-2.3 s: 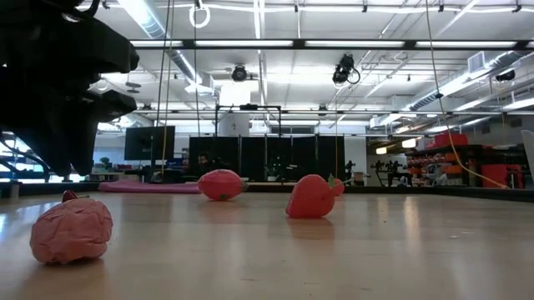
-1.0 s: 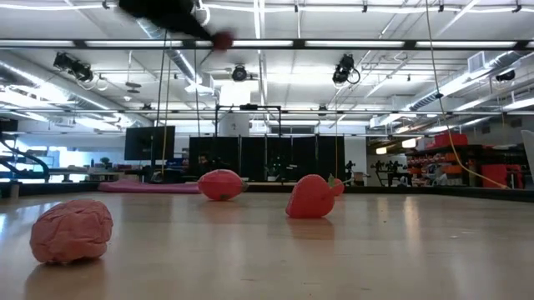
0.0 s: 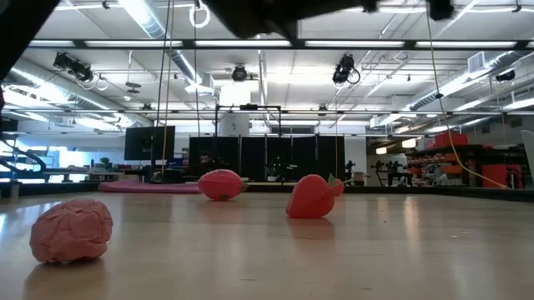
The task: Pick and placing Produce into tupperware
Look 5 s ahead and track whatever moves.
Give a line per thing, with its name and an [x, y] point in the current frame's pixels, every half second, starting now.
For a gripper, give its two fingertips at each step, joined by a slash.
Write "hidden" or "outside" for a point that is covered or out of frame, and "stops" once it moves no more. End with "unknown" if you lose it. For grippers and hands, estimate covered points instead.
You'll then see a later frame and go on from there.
white plastic bin: [531, 158] [531, 158] [529, 164] [528, 167] [527, 167] [527, 167] [526, 169] [526, 171] [525, 172] [525, 172] [515, 172]

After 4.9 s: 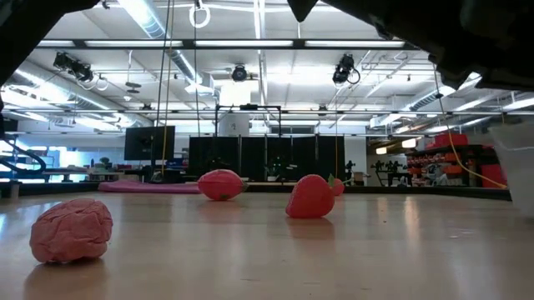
red toy strawberry: [311, 197] [311, 197] [311, 197] [311, 197] [311, 197] [311, 197] [296, 197] [283, 194] [287, 191] [375, 139] [456, 113]
white plastic bin: [517, 170] [507, 178] stops
robot's left gripper: outside outside [276, 91]/[274, 90] [325, 144]/[319, 148] [330, 173]/[337, 176] [342, 173]/[353, 174] [339, 199]/[348, 203] [344, 200]/[344, 201] [348, 197]/[348, 197] [397, 135]/[398, 135] outside

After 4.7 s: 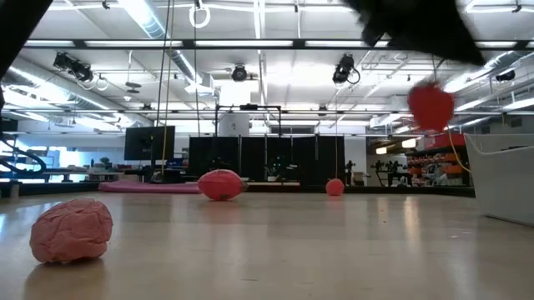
red toy strawberry: [431, 106] [473, 117] [515, 129] hidden hidden hidden hidden hidden hidden hidden hidden
robot's left gripper: [485, 59]/[485, 59] outside outside outside [447, 40]/[452, 36] [236, 40]/[236, 41] outside outside stops
robot's right gripper: outside outside outside outside outside outside outside [335, 71]/[343, 74] [332, 131]/[340, 132] [324, 138]/[332, 139] [320, 137]/[332, 138]

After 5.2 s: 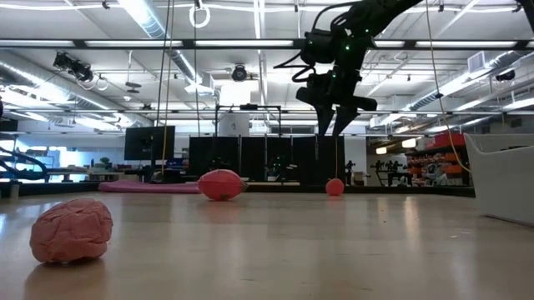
red toy strawberry: [335, 187] [335, 187] [335, 187] [335, 187] [335, 187] [338, 187] [339, 187] [340, 175] [341, 158] [410, 111] [485, 120]
robot's right gripper: [320, 137]/[332, 138] [322, 144]/[335, 145] [322, 163]/[335, 164] [327, 169]/[340, 170] [322, 182]/[336, 182] [324, 187]/[338, 187] [326, 187]/[338, 187] [330, 184]/[332, 183] [325, 155]/[325, 155] [358, 95]/[358, 95] [426, 100]/[426, 100]

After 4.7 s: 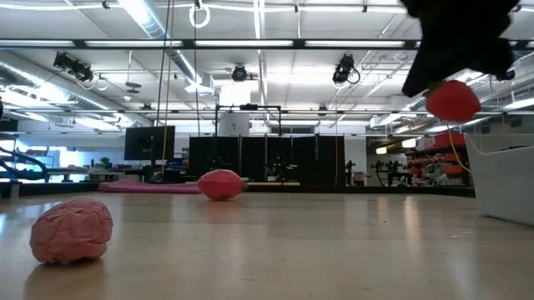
red toy strawberry: [452, 101] [506, 133] hidden hidden hidden hidden hidden hidden hidden hidden hidden
pink toy dragon fruit: [221, 185] [221, 185] [221, 185] [221, 185] [221, 185] [221, 185] [221, 185] [221, 185] [221, 185] [222, 185] [233, 173]
robot's left gripper: outside outside outside outside outside [173, 50]/[163, 46] [208, 138]/[195, 139] [220, 173]/[209, 180] [227, 178]/[216, 182] [233, 191]/[224, 197] [243, 182]/[239, 185]
robot's right gripper: [399, 95]/[399, 96] [441, 123]/[441, 123] [481, 154]/[483, 155] [449, 126]/[457, 132] [333, 51]/[341, 60] [312, 66]/[321, 71] [314, 67]/[322, 72] [315, 69]/[322, 73] [315, 69]/[322, 73] [315, 69]/[323, 73] [320, 61]/[328, 65]

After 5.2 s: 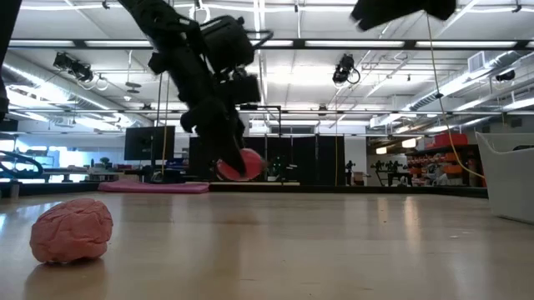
pink toy dragon fruit: [240, 165] [299, 83] [330, 16] [335, 3] [333, 6] [329, 15] [332, 32] [352, 76] [376, 122] hidden hidden
white plastic bin: [512, 177] [512, 177] [512, 177] [510, 177] [493, 174] [458, 167] [436, 163] stops
robot's left gripper: [250, 173]/[245, 175] [309, 92]/[304, 87] [343, 25]/[340, 12] [353, 3]/outside [353, 2]/outside [346, 16]/[343, 2] [342, 39]/[338, 25] [378, 79]/[379, 68] [399, 145]/[410, 139] [411, 133]/[425, 127] [374, 73]/[375, 56]
robot's right gripper: [348, 25]/[355, 34] outside outside outside outside [514, 186]/[514, 186] [463, 160]/[463, 160] [455, 76]/[455, 76] [425, 54]/[425, 55] stops

